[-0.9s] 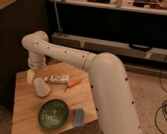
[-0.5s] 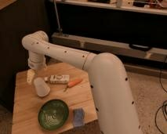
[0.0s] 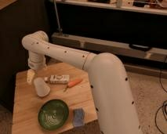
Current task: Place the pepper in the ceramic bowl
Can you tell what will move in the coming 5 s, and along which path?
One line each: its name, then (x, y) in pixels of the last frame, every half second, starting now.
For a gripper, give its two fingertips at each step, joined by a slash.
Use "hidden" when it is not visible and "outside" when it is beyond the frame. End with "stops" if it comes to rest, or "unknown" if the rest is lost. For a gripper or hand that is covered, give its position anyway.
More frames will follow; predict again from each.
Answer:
robot's right gripper: (44, 72)/(31, 85) (44, 72)/(31, 85) (44, 72)/(31, 85) (44, 72)/(31, 85) (53, 68)/(42, 83) (69, 68)/(58, 83) (71, 67)/(60, 84) (87, 64)/(81, 79) (91, 64)/(86, 78) (83, 70)/(82, 85) (80, 72)/(80, 86)

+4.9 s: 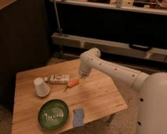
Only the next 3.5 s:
orange pepper: (74, 83) (74, 83) (74, 83) (74, 83) (75, 84) (72, 81) (65, 87) (59, 101)
white drink carton: (58, 79) (58, 79) (58, 79) (58, 79) (57, 80) (56, 81) stops
robot's right gripper: (80, 73)/(80, 87) (79, 73)/(79, 86) (74, 77)/(75, 90) (71, 81)/(72, 92) (70, 86)/(70, 89) (66, 83)/(66, 84) (57, 94)/(58, 95) (49, 108)/(51, 115)

